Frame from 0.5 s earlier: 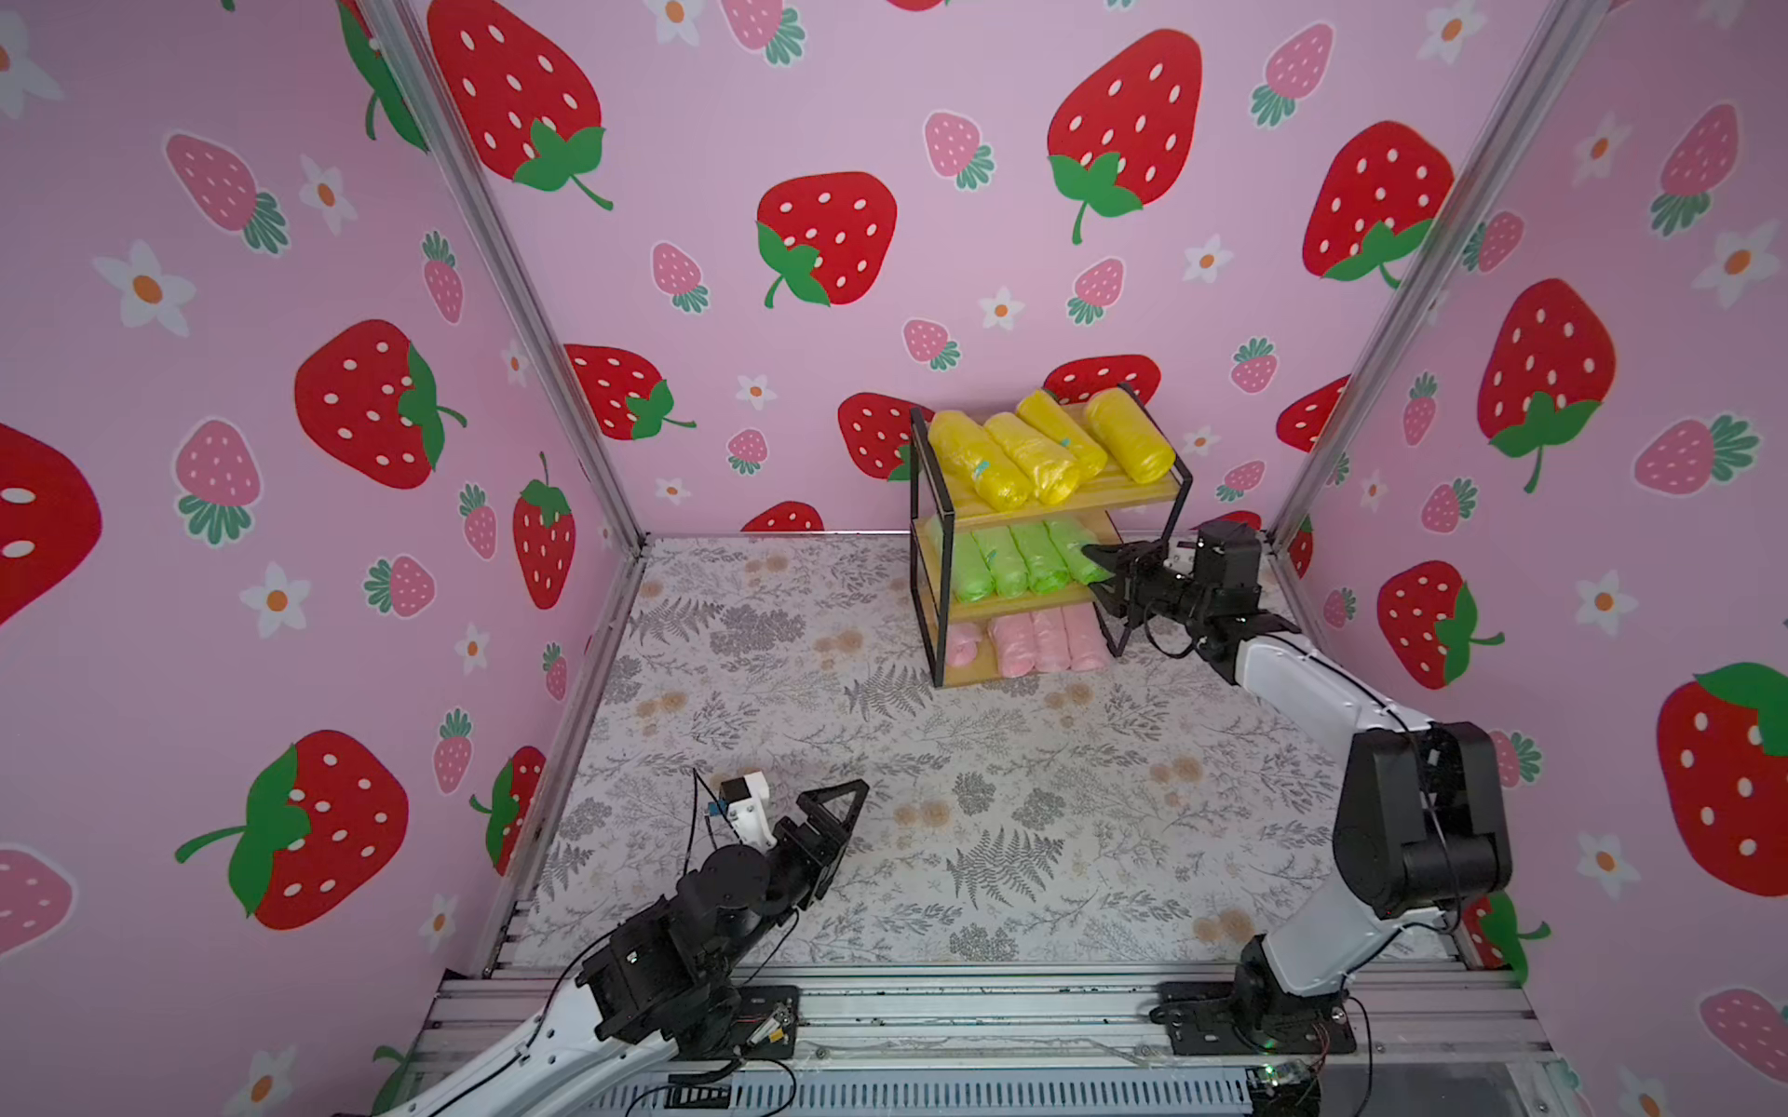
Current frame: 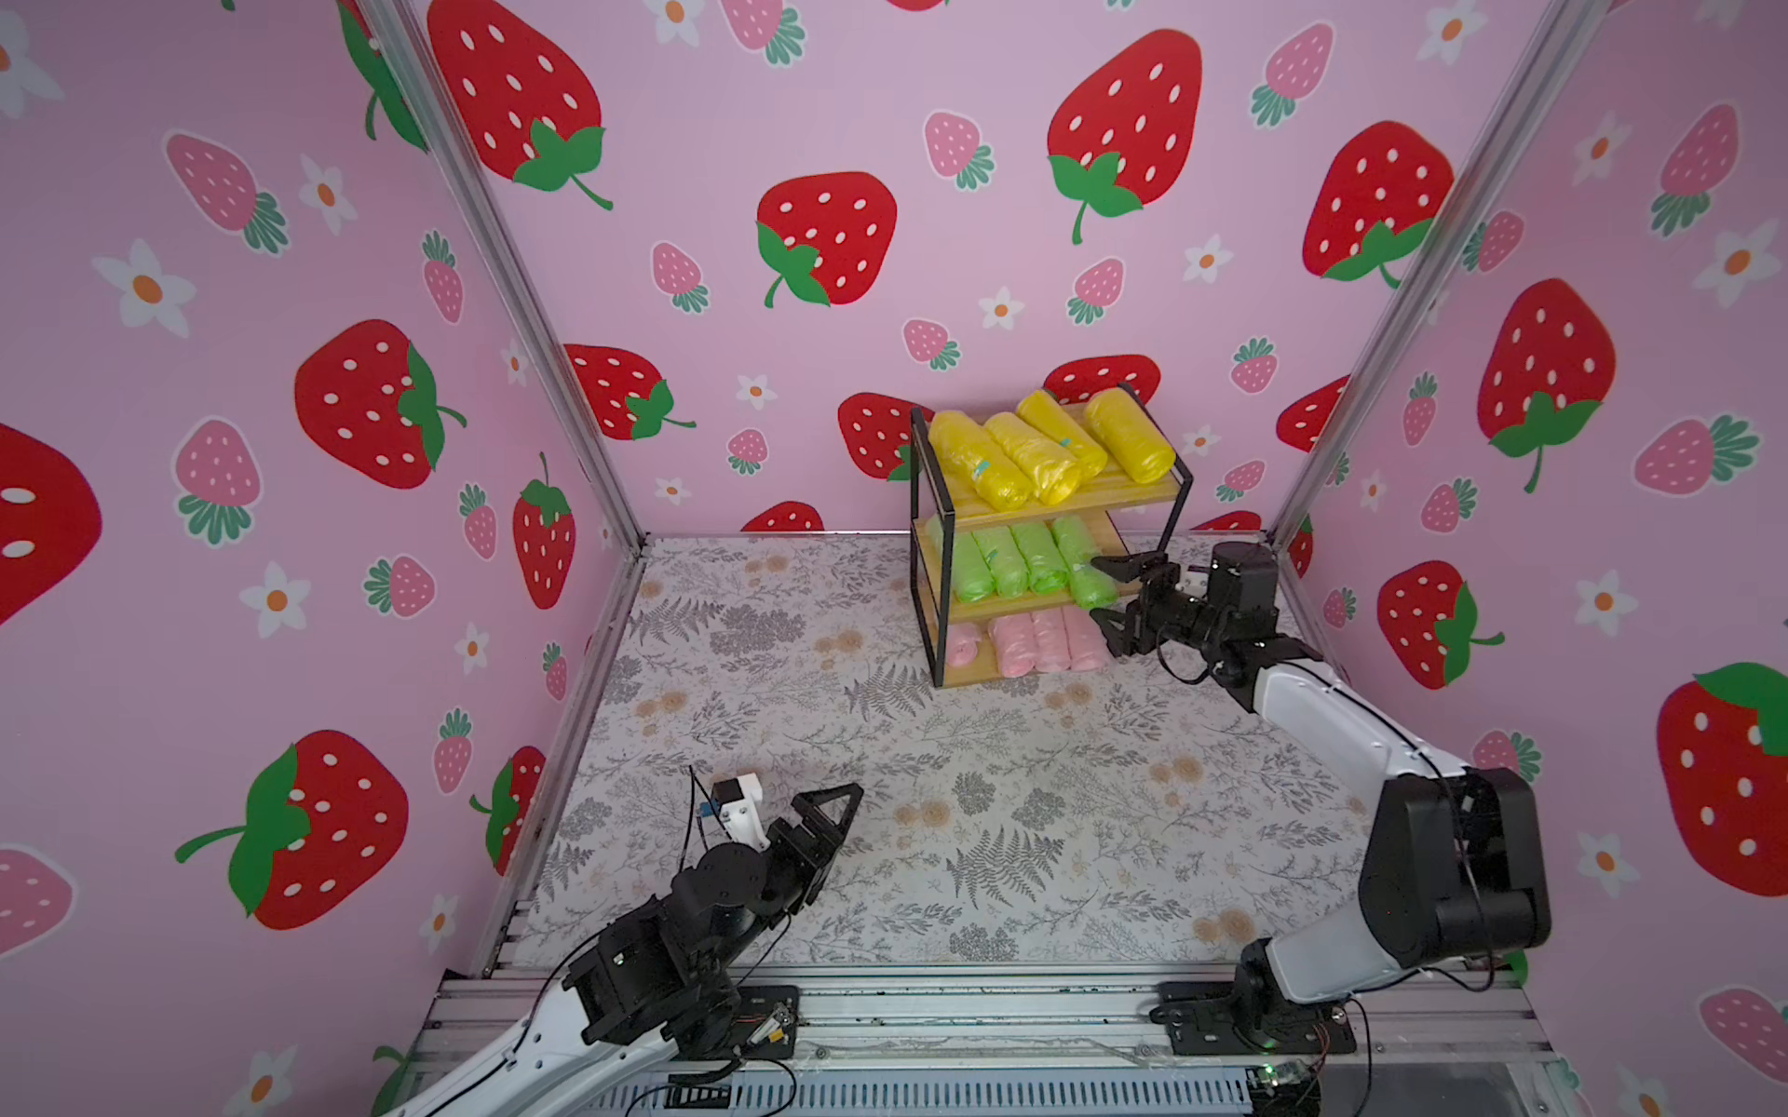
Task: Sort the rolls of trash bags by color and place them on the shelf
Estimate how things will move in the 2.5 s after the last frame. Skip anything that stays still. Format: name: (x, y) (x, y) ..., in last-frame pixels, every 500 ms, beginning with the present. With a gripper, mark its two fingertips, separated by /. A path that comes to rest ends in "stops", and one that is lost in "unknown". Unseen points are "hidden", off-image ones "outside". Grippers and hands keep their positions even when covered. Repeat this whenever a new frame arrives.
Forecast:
robot's left gripper: (838, 834)/(860, 789) (826, 839)/(860, 794) (715, 723)/(785, 685) (668, 660)/(735, 627) (665, 692)/(732, 662) (663, 716)/(729, 690)
robot's right gripper: (1096, 561)/(1094, 609) (1106, 595)/(1110, 648) (1172, 596)/(1221, 617) (1194, 663)/(1263, 681) (1202, 687)/(1271, 705) (1191, 680)/(1258, 694)

